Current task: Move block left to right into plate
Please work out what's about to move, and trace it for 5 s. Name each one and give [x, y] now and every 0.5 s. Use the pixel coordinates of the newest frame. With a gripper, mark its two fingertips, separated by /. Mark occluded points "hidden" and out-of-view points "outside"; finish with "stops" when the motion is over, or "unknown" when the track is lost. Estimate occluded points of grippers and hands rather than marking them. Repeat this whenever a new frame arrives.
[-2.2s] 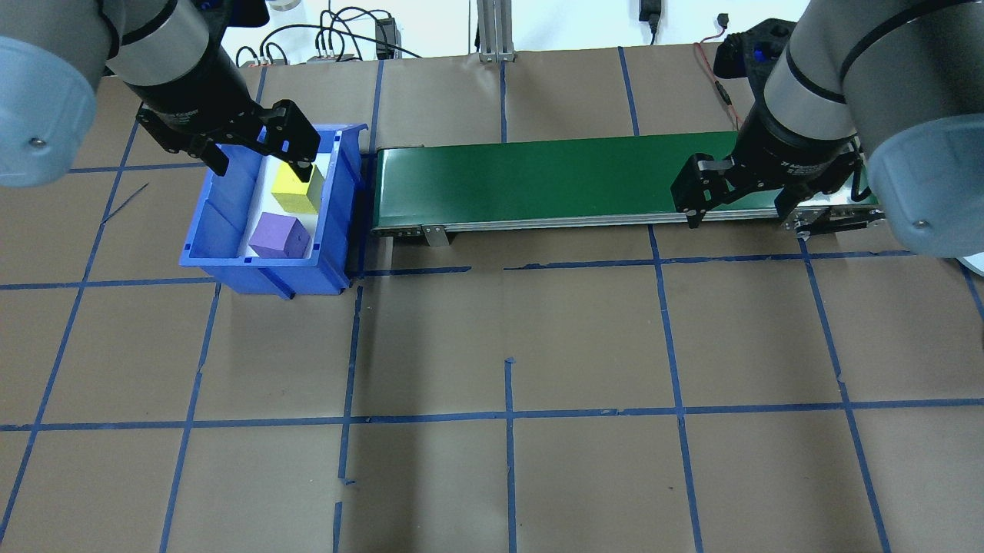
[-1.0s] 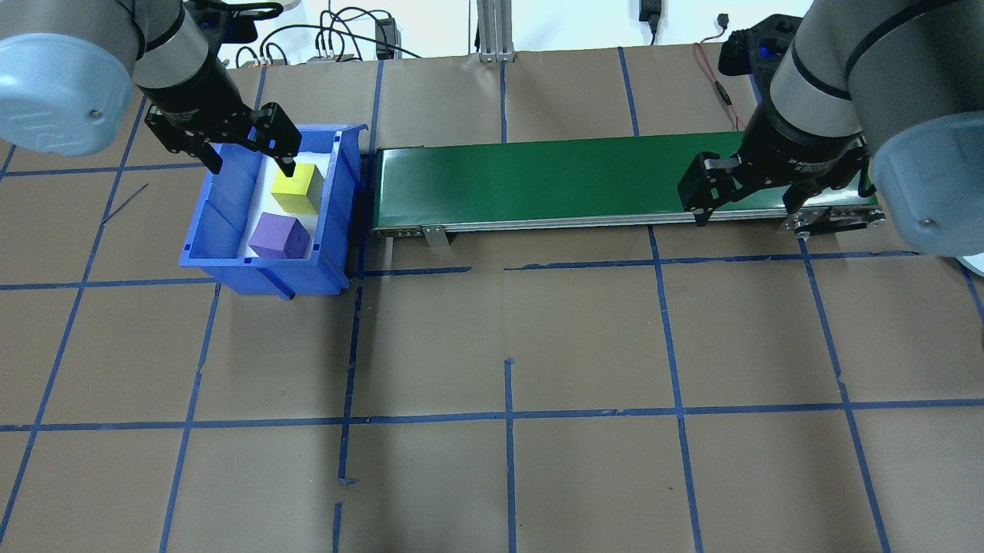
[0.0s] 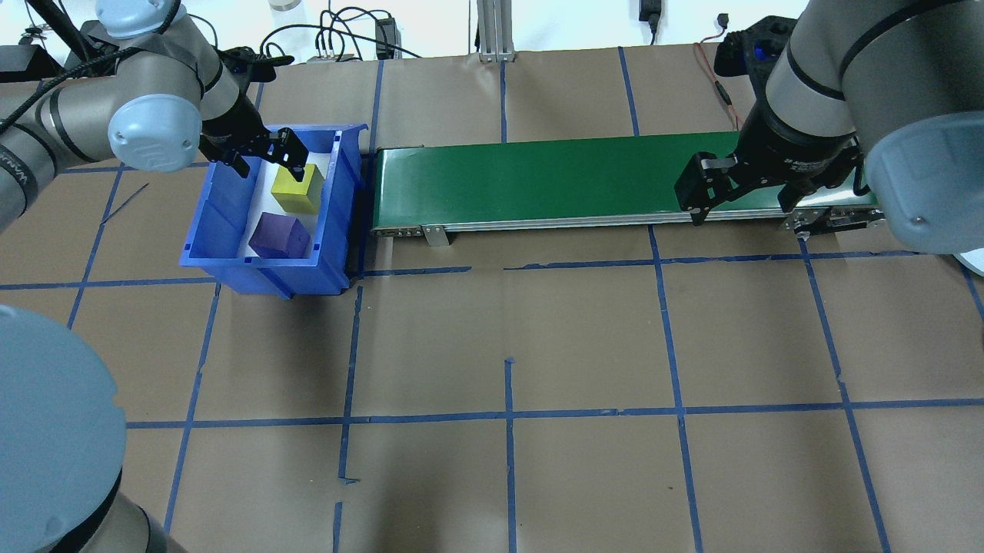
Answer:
yellow block: [297, 187] [297, 187] [296, 188] [293, 188] [281, 167] [297, 146] [352, 146] [402, 159] [410, 179] [431, 178] [451, 177]
robot's left gripper: [249, 172]/[299, 176] [266, 179]/[313, 181] [278, 185]/[319, 186] [289, 187]/[312, 188] [273, 163]/[298, 165] [264, 135]/[293, 137] [354, 137]/[383, 139] [395, 155]/[422, 157] [384, 174]/[437, 176] [371, 153]/[428, 154] [296, 141]/[356, 139]

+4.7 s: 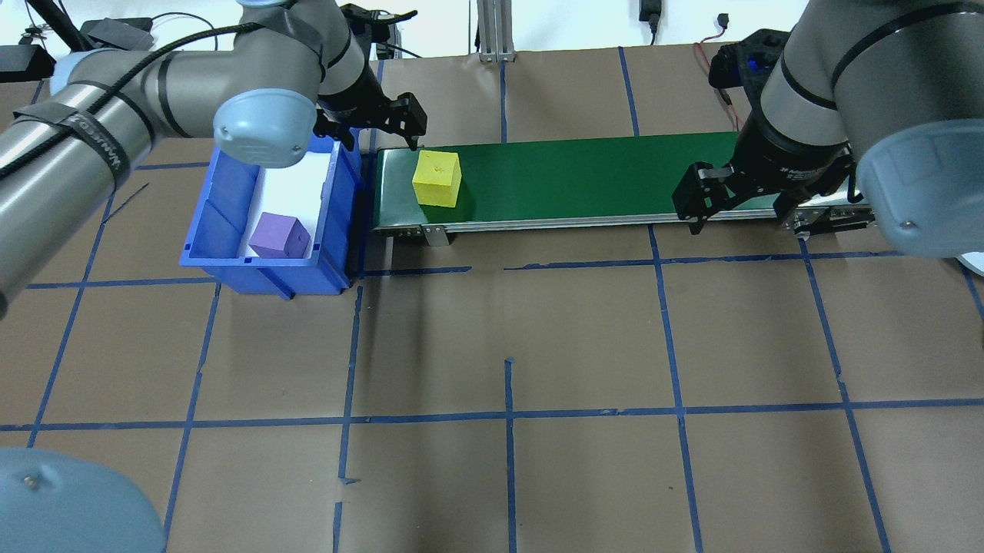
yellow block: [437, 178] [458, 177] [479, 175] [499, 174] [521, 174] [542, 172] [563, 171] [585, 170] [606, 169] [627, 168] [647, 167]
purple block: [278, 237] [278, 237] [278, 237] [278, 237] [278, 237] [278, 237] [278, 235] [265, 195] [277, 137] [362, 150] [403, 182]
robot's left gripper: [353, 145]/[412, 145] [268, 150]/[327, 150] [246, 207]/[299, 210] [248, 226]/[300, 233] [251, 218]/[300, 227] [262, 231]/[304, 240] [278, 240]/[298, 245] [262, 196]/[284, 201] [266, 137]/[294, 140] [362, 140]/[389, 143] [396, 183]/[423, 187]
robot's right gripper: [694, 227]/[776, 214] [693, 227]/[774, 215] [682, 222]/[761, 213] [637, 188]/[703, 185] [602, 160]/[661, 165] [595, 161]/[651, 168] [594, 158]/[649, 165] [594, 154]/[649, 162] [588, 152]/[641, 161] [600, 145]/[651, 154] [626, 137]/[677, 146]

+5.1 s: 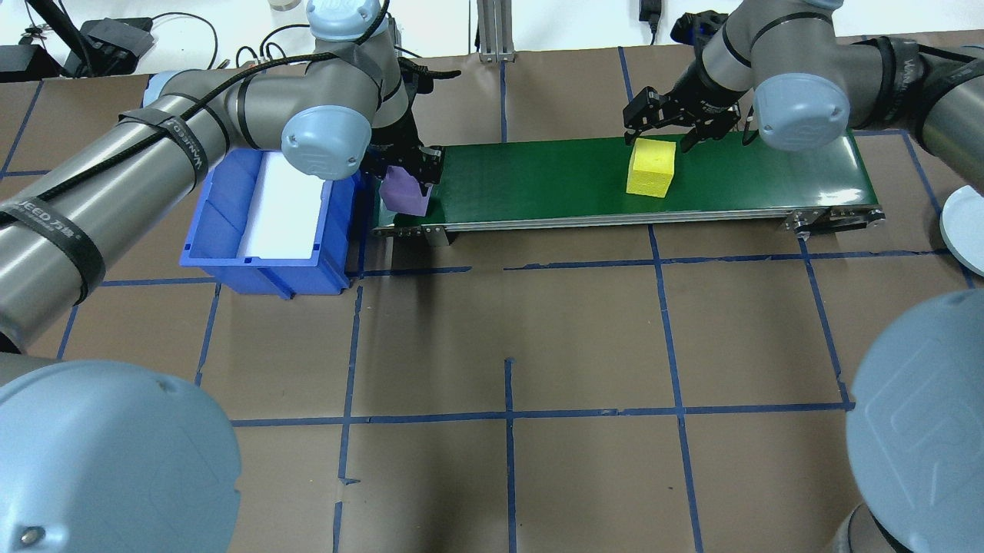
yellow block: [650, 167] [671, 167] [719, 163] [781, 154] hidden hidden hidden hidden hidden hidden hidden
purple block: [406, 189] [407, 182] [407, 178] [430, 174] [451, 172] [470, 172] [491, 171] [511, 170] [532, 169] [553, 167] [574, 166]
robot's left gripper: [396, 187]/[424, 191] [396, 180]/[428, 185] [385, 169]/[438, 177] [376, 138]/[433, 146] [312, 126]/[383, 133] [252, 157]/[329, 160] [248, 165]/[325, 168] stops
robot's right gripper: [628, 140]/[680, 147] [656, 162]/[679, 164] [711, 163]/[721, 163] [845, 153]/[857, 149] outside outside outside outside [963, 241]/outside [808, 184]/[867, 186] [671, 168]/[731, 176]

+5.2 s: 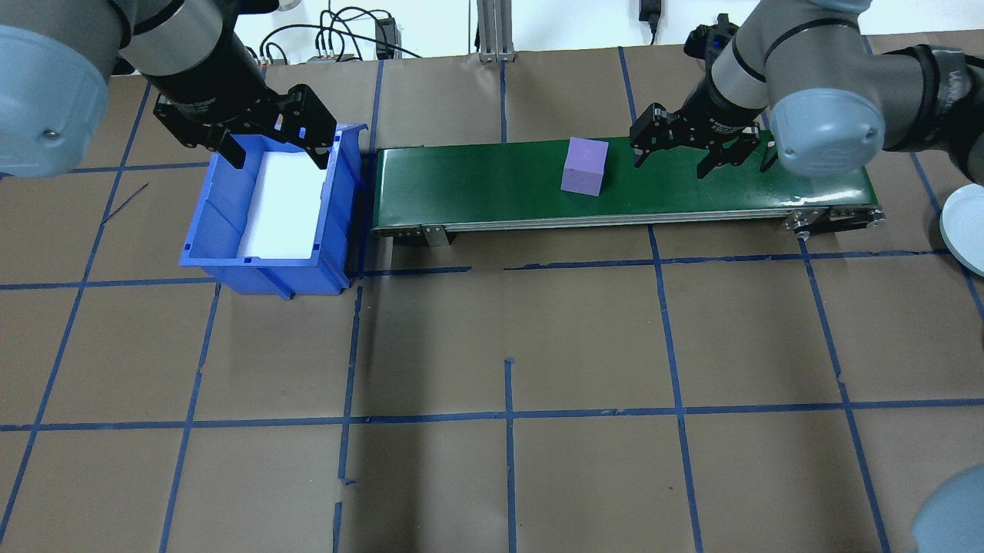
purple block: [584, 166] [605, 165] [625, 164] [645, 163] [670, 159] [733, 152] [852, 162] [975, 192] [980, 221] [982, 238] [982, 238]
robot's left gripper: [245, 162]/[322, 163] [245, 162]/[322, 163] [244, 162]/[322, 163] [239, 161]/[316, 161] [235, 160]/[313, 160] [234, 160]/[312, 160] [233, 160]/[311, 160] [233, 161]/[311, 161] [233, 164]/[311, 165] [217, 176]/[297, 177] [213, 175]/[294, 179]
robot's right gripper: [639, 161]/[699, 173] [626, 137]/[682, 152] [620, 140]/[674, 155] [618, 148]/[667, 161] [642, 163]/[664, 166] [701, 152]/[725, 146] [863, 156]/[888, 145] [974, 193]/outside outside outside outside

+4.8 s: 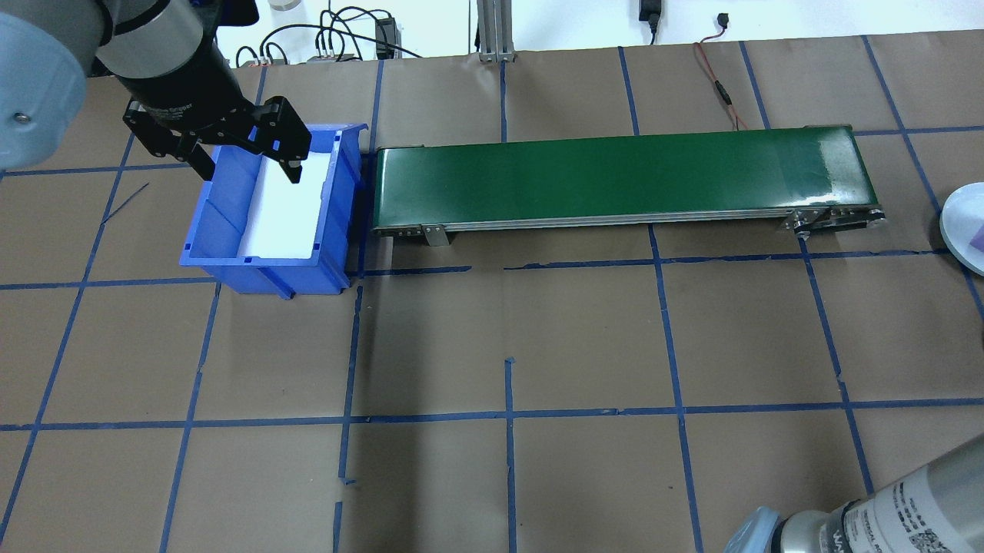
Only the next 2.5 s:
robot's right gripper: outside [957, 188]/outside [826, 177]/[907, 171] [710, 197]/[797, 194] [648, 213]/[735, 210] [647, 214]/[731, 211]

